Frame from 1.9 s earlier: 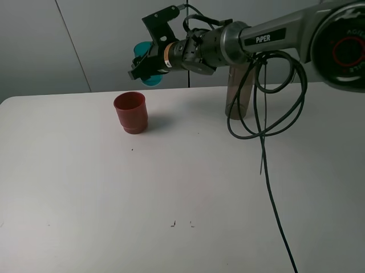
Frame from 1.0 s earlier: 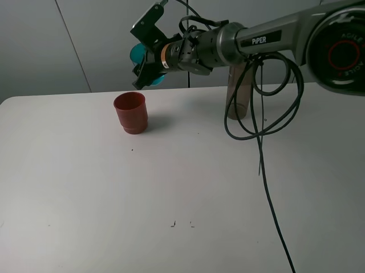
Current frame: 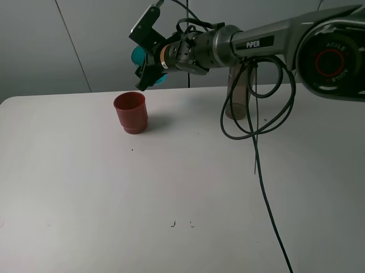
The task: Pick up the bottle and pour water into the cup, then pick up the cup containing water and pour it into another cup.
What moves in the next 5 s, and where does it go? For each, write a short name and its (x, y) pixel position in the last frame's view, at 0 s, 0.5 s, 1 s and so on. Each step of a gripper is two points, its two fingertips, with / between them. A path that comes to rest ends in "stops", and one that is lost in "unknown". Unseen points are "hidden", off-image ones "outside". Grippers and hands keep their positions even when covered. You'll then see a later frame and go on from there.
teal translucent cup: (149, 65) (147, 66) (145, 64) (145, 64) (144, 66) (144, 67) (144, 67) (144, 67) (143, 65) stops
black robot gripper: (137, 73)/(152, 53) (137, 77)/(147, 53) (138, 79)/(143, 50) (140, 81)/(141, 49) (140, 83)/(140, 50) (141, 84)/(138, 51) (142, 84)/(137, 51) (143, 84)/(136, 50) (144, 82)/(133, 49) (144, 82)/(129, 49) (145, 81)/(127, 50)

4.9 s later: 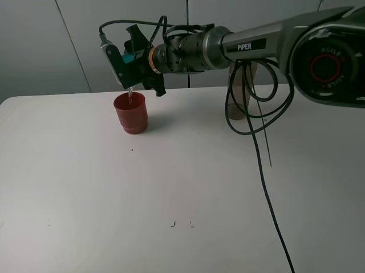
teal translucent cup: (140, 65) (140, 65) (138, 63) (134, 52) (134, 52) (134, 52) (134, 51) (135, 49) (150, 52) (158, 68) (164, 82)
black robot gripper: (144, 81)/(127, 49) (146, 81)/(125, 50) (146, 78)/(123, 48) (143, 67)/(119, 36) (143, 67)/(119, 36) (143, 67)/(119, 36) (136, 66)/(123, 34) (127, 65)/(130, 33) (135, 59)/(153, 42) (139, 63)/(163, 59) (144, 73)/(170, 72)

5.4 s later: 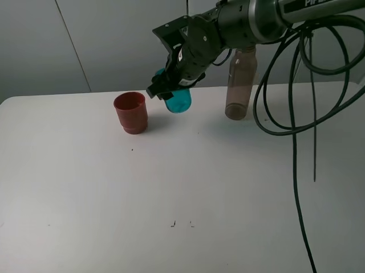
teal translucent cup: (173, 90) (187, 100) (204, 110) (206, 119) (206, 124) stops
black robot gripper: (154, 80)/(180, 80) (172, 101)/(194, 94) (188, 111)/(210, 104) (191, 121)/(212, 114) (190, 127)/(213, 118) (192, 134)/(217, 117) (217, 139)/(226, 129) (268, 119)/(274, 114) (340, 138)/(346, 135) outside outside

